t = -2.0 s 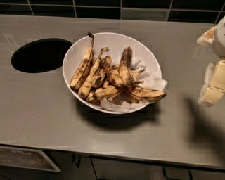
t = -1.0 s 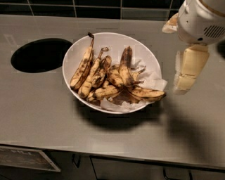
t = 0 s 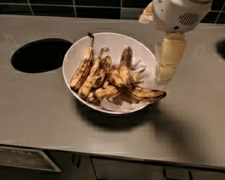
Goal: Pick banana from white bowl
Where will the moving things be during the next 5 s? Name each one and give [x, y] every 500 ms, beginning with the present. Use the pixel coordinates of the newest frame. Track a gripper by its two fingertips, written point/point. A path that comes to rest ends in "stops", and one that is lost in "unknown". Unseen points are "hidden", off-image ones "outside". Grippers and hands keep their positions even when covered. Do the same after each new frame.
robot gripper: [141, 21]/[161, 83] [117, 16]/[144, 74] [95, 15]/[127, 67] [91, 18]/[122, 69] [85, 24]/[118, 74] [86, 35]/[114, 76] [88, 48]/[105, 73] [88, 49]/[105, 71] [87, 50]/[104, 70] [86, 52]/[104, 72] [85, 55]/[104, 76]

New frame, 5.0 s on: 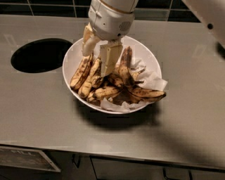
robot gripper: [85, 55]/[104, 76] [85, 57]/[104, 78] [83, 58]/[102, 78] [82, 60]/[102, 79] [82, 61]/[102, 81] [80, 63]/[100, 83] [78, 65]/[99, 85] [81, 66]/[99, 84] [89, 69]/[99, 81] [88, 69]/[99, 82] [87, 69]/[100, 83]

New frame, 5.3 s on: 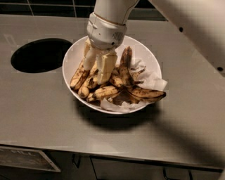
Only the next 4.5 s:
brown-spotted banana: [99, 73] [99, 73] [99, 73] [98, 73] [98, 72] [98, 71] [95, 68] [88, 66] [75, 62] [59, 45]
white bowl: [112, 73] [112, 74] [112, 74] [111, 75] [110, 76] [110, 77] stops
robot gripper: [87, 70]/[100, 84] [86, 70]/[99, 84] [86, 71]/[98, 84] [85, 71]/[97, 83] [85, 70]/[94, 81] [85, 70]/[91, 79] [83, 66]/[89, 75] [80, 59]/[85, 69] [72, 47]/[79, 59] [55, 27]/[63, 40]

